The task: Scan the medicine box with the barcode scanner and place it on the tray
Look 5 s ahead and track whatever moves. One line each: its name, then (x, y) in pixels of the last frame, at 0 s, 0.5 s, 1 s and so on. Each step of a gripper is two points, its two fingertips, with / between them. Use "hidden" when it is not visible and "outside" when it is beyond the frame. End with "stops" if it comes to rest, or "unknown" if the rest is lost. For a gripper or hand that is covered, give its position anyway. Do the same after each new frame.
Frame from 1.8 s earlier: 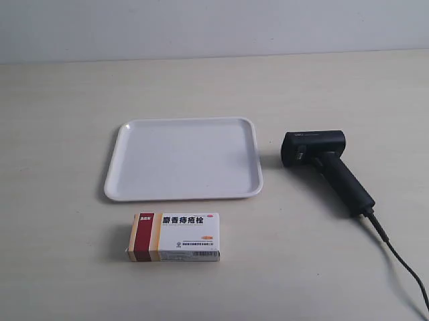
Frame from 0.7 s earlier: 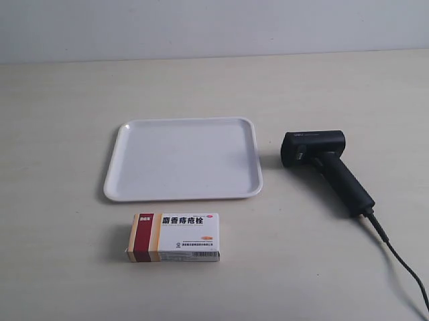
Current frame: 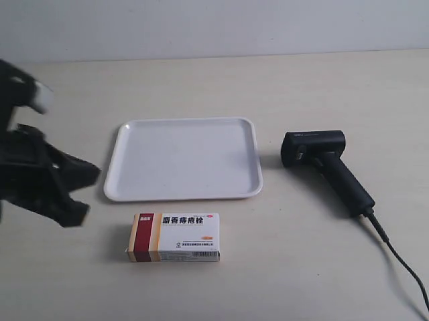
white and red medicine box: (174, 237) (174, 237) (177, 238) (184, 180) (163, 172) (148, 175) (150, 175) (151, 179) (140, 164) (144, 143) (162, 141)
black barcode scanner: (328, 169) (328, 169) (328, 169) (328, 169) (328, 169) (328, 169) (328, 168) (329, 167) (340, 159) (338, 143) (327, 142)
robot's left gripper: (96, 173)/(96, 173) (154, 207)/(165, 269) (163, 224)/(167, 275) (180, 170)/(185, 212) (137, 157)/(137, 195) (138, 159)/(139, 196) (141, 163)/(140, 200) (142, 164)/(141, 201) (130, 147)/(128, 184) (134, 144)/(134, 179) (152, 137)/(161, 163)
robot's right gripper: outside outside outside outside (401, 146)/(418, 148) (323, 158)/(374, 155) (304, 165)/(351, 158) (311, 173)/(336, 167) (324, 167)/(349, 155) (322, 158)/(347, 145) (313, 146)/(338, 139)

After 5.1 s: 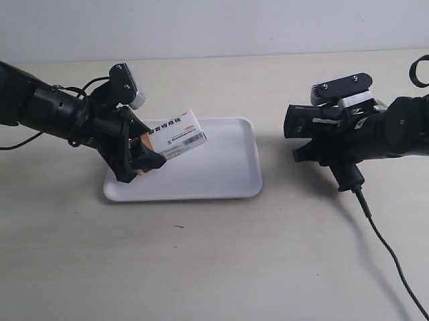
white and red medicine box: (166, 141) (166, 146) (166, 150) (166, 154) stops
black barcode scanner: (324, 142) (325, 146) (325, 150) (326, 153) stops
robot's left gripper: (154, 139)/(163, 164) (152, 147)/(164, 170) (152, 122)/(172, 162) (97, 94)/(98, 96) (12, 122)/(14, 124) outside outside outside outside stops
robot's right gripper: (310, 148)/(334, 142) (308, 156)/(332, 150) (296, 148)/(345, 137) outside outside outside outside outside outside outside outside

